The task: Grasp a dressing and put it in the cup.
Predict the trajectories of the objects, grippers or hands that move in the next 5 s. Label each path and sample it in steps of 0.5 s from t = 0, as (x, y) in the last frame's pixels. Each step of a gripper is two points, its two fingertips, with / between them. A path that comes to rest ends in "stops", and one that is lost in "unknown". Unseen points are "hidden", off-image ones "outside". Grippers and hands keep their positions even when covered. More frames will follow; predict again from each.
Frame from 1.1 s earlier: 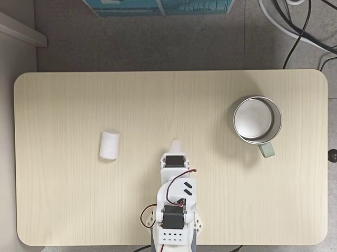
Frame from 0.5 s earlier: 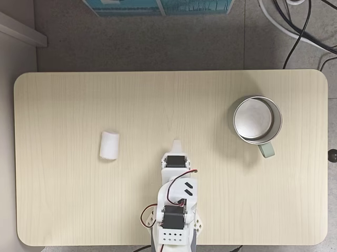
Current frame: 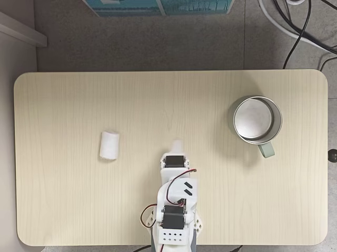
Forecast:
white rolled gauze dressing: (110, 145) (110, 145) (110, 145) (110, 145) hidden hidden hidden hidden hidden (206, 119) (266, 117)
white robot gripper: (176, 140)/(178, 141) (156, 145)/(164, 145) (139, 146)/(141, 149) (131, 146)/(112, 150) (126, 143)/(105, 148) (122, 146)/(103, 149) (115, 143)/(101, 148) (115, 140)/(102, 144) (149, 127)/(146, 128) (208, 111)/(219, 110) (269, 110)/(279, 112)

